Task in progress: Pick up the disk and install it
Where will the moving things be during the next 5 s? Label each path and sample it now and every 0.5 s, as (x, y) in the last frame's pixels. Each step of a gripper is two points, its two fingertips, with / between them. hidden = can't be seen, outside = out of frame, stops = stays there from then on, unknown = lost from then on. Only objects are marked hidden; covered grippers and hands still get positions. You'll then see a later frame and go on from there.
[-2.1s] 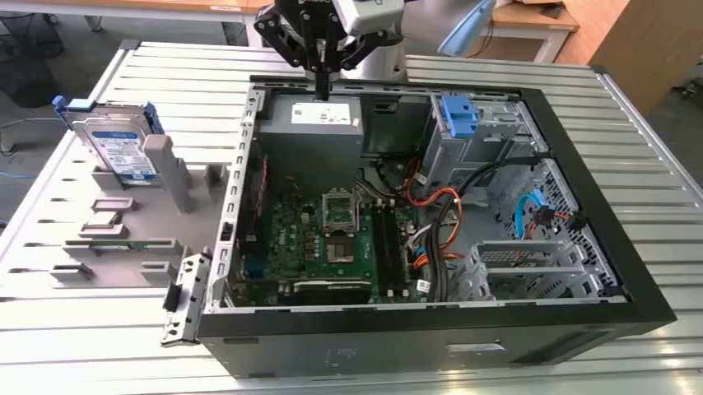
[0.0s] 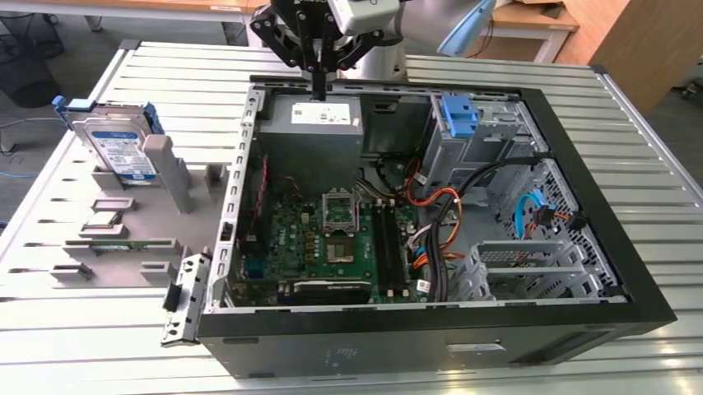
gripper: (322, 96)/(321, 96) (321, 96)/(320, 96) (317, 96)/(317, 96) (313, 96)/(313, 96) (311, 96)/(311, 96) (309, 96)/(309, 96) (307, 96)/(306, 96) (303, 96)/(303, 96) (298, 96)/(298, 96) (292, 96)/(292, 96) (285, 96)/(284, 96)

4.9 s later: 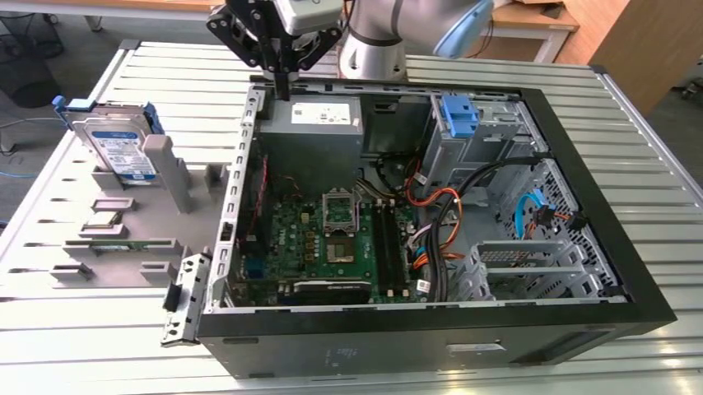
gripper: (286, 96)/(286, 96) (278, 96)/(278, 96) (271, 96)/(271, 96) (267, 96)/(267, 96) (263, 96)/(263, 96) (260, 95)/(259, 95) (256, 95)/(256, 95) (253, 95)/(252, 95) (250, 95)/(249, 95) (247, 95)/(246, 95) (244, 95)/(244, 95)

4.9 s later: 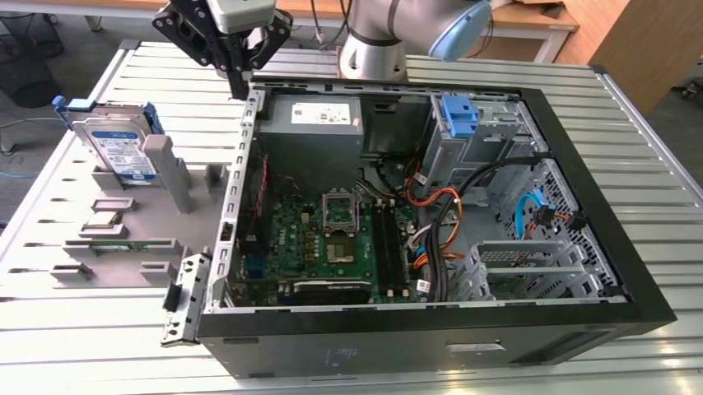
gripper: (245, 95)/(244, 95) (243, 95)/(242, 95) (241, 95)/(241, 95) (239, 95)/(238, 95) (236, 95)/(236, 95) (234, 95)/(234, 95) (232, 95)/(232, 95) (231, 95)/(231, 95) (229, 95)/(228, 95) (226, 95)/(225, 95) (222, 95)/(222, 95)

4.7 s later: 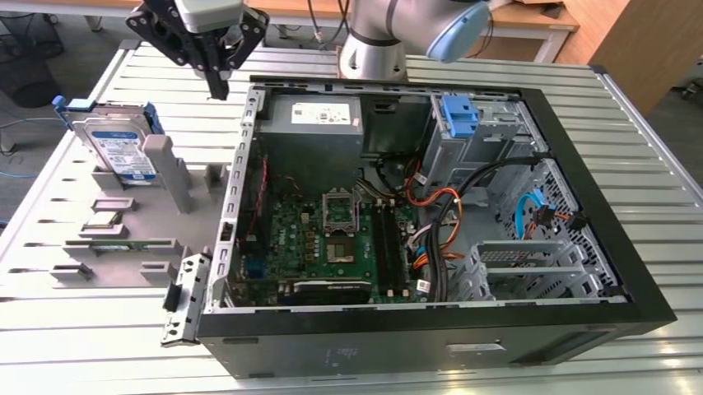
gripper: (224, 95)/(224, 95) (221, 95)/(220, 95) (217, 95)/(216, 95) (214, 95)/(213, 95) (211, 95)/(211, 95) (211, 95)/(210, 95) (209, 95)/(208, 95) (208, 95)/(207, 95) (205, 94)/(204, 94) stops

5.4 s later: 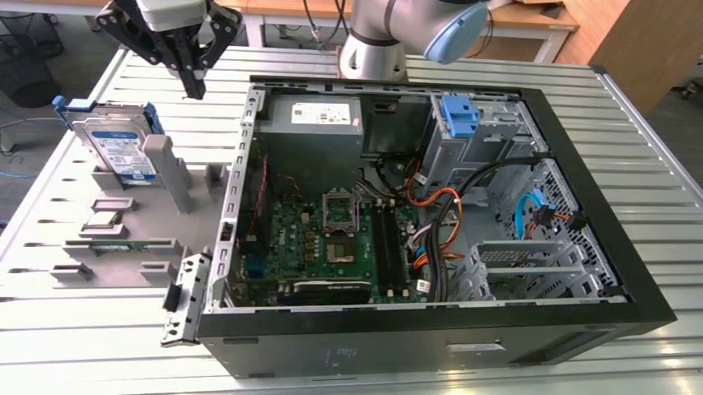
gripper: (200, 94)/(200, 94) (199, 94)/(198, 94) (196, 94)/(196, 94) (194, 94)/(194, 94) (193, 94)/(192, 94) (190, 94)/(189, 94) (185, 94)/(185, 94) (181, 94)/(180, 94) (176, 94)/(176, 94) (172, 94)/(171, 94) (168, 94)/(167, 94)

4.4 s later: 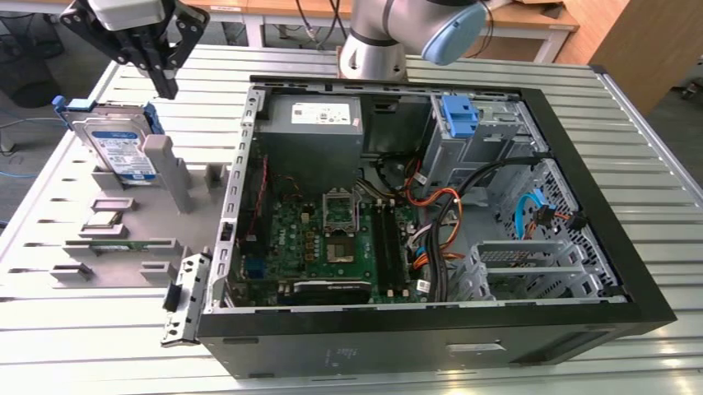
gripper: (173, 94)/(172, 94) (169, 94)/(168, 94) (165, 94)/(165, 94) (163, 94)/(163, 94) (162, 94)/(161, 94) (161, 94)/(160, 94) (159, 94)/(159, 94) stops

